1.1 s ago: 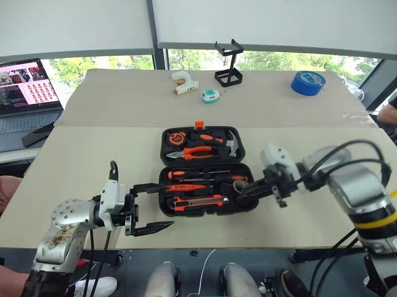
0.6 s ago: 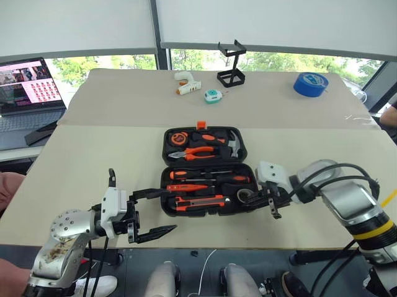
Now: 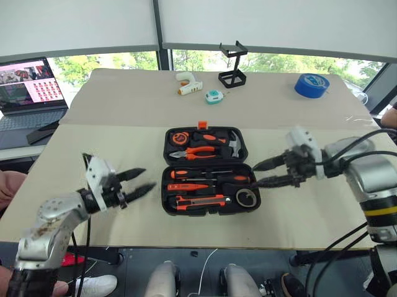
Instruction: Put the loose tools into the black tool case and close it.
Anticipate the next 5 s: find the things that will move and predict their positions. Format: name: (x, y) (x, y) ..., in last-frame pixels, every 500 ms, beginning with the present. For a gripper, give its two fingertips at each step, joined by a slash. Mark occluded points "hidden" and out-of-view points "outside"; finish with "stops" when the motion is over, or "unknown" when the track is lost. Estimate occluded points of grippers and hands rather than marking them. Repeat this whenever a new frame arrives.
black tool case: (207, 172) (207, 172) (207, 181) (207, 181) (206, 180) (207, 178) (204, 182) (202, 187) (201, 189) (202, 186) (208, 176)
black electrical tape roll: (246, 198) (243, 198) (244, 212) (244, 212) (243, 210) (243, 207) hidden hidden hidden hidden hidden
left gripper: (146, 170)/(156, 184) (164, 166)/(165, 169) (166, 173)/(166, 175) (164, 158)/(164, 161) (172, 160)/(172, 163) (174, 155)/(174, 159) (154, 162)/(161, 172) (134, 169)/(148, 185) (125, 171)/(141, 188) (146, 169)/(152, 177) (165, 173)/(164, 176)
right gripper: (252, 169)/(250, 185) (240, 161)/(240, 164) (243, 173)/(243, 176) (250, 161)/(250, 163) (239, 157)/(239, 160) (236, 157)/(237, 160) (248, 167)/(246, 177) (259, 178)/(255, 195) (267, 197)/(263, 211) (242, 206)/(241, 213) (232, 196)/(232, 198)

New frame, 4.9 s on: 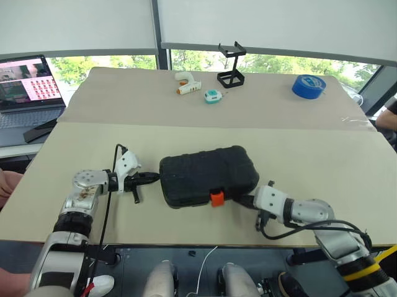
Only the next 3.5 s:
black tool case: (208, 177) (207, 172) (205, 166) (204, 164) (203, 165) (201, 166) (198, 166) (192, 166)
left gripper: (160, 175)/(160, 178) (183, 167)/(182, 169) (205, 159)/(204, 161) (214, 157)/(213, 160) (212, 159)/(212, 161) (211, 160)/(210, 163) (209, 161)/(209, 164) (207, 161)/(206, 164)
right gripper: (232, 197)/(232, 199) (232, 193)/(232, 195) (231, 190)/(231, 192) (228, 186)/(228, 188) (224, 184)/(224, 186) (220, 182)/(220, 183) (216, 180)/(216, 182) (210, 179)/(210, 181)

